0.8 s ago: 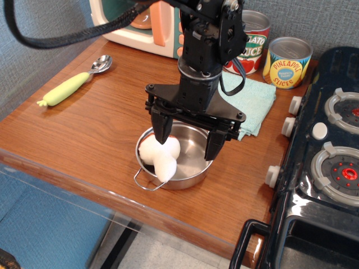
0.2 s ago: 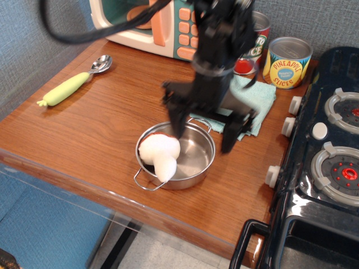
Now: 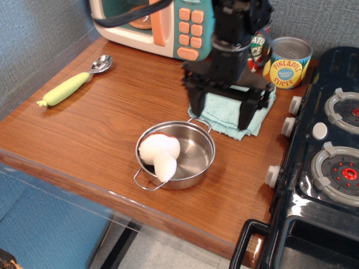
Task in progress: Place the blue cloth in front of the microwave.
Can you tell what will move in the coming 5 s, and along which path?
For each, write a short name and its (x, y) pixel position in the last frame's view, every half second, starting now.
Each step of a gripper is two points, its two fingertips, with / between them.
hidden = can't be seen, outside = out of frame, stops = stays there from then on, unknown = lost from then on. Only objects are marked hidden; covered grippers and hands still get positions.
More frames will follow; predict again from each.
light blue folded cloth: (233, 105) (233, 105) (233, 105) (226, 106) (173, 100) (138, 93) (125, 89) stops
black robot gripper: (197, 117)/(242, 130) (219, 93)/(258, 105) (211, 95)/(246, 106) (198, 97)/(230, 108) (146, 91)/(179, 102) (111, 86)/(144, 94) (98, 79)/(132, 87) (99, 57)/(135, 67) (102, 39)/(140, 50) (106, 39)/(144, 51) (106, 39)/(144, 51)

